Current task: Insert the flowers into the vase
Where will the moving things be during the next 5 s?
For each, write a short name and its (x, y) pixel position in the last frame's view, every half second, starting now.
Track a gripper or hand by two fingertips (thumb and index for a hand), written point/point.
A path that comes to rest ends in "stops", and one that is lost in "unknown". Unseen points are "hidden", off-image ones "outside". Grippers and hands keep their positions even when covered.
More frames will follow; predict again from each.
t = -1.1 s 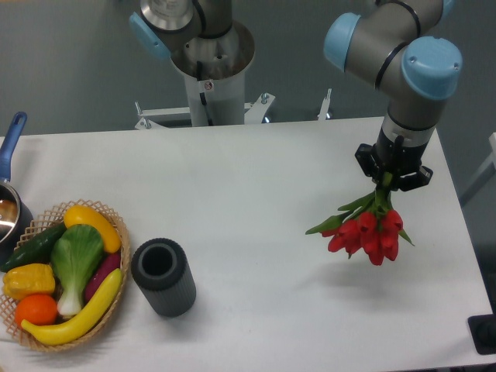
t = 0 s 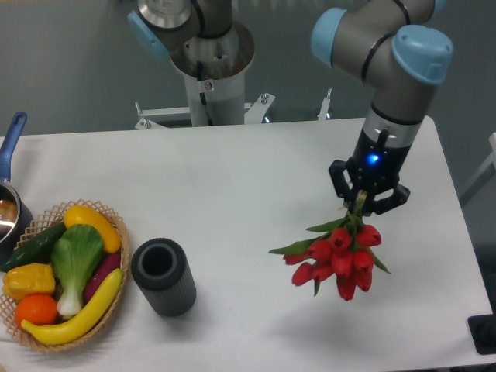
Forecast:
bunch of red tulips: (341, 251) (305, 260) (254, 237) (191, 197) (150, 189) (133, 203) (130, 213) (134, 224) (143, 233) (149, 246) (142, 252)
gripper: (350, 220)/(350, 220) (312, 245)/(312, 245) (264, 229)/(264, 229) (190, 199)/(190, 199) (158, 211)/(158, 211) (146, 230)/(146, 230) (140, 235)/(140, 235) (147, 246)/(146, 244) (156, 251)/(153, 245) (170, 261)/(156, 238) (198, 264)/(171, 224)

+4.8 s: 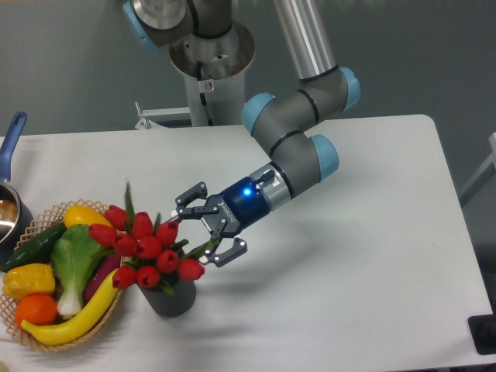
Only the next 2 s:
bunch of red tulips: (146, 252) (136, 251) (136, 251) (136, 251) (142, 223)
dark grey ribbed vase: (164, 277) (164, 277) (164, 277) (164, 277) (170, 254)
human hand: outside outside outside (171, 332)/(134, 300) (185, 289)/(144, 263)
gripper: (183, 264)/(162, 231) (218, 254)/(188, 215) (266, 237)/(230, 205) (329, 217)/(287, 194) (383, 198)/(341, 181)

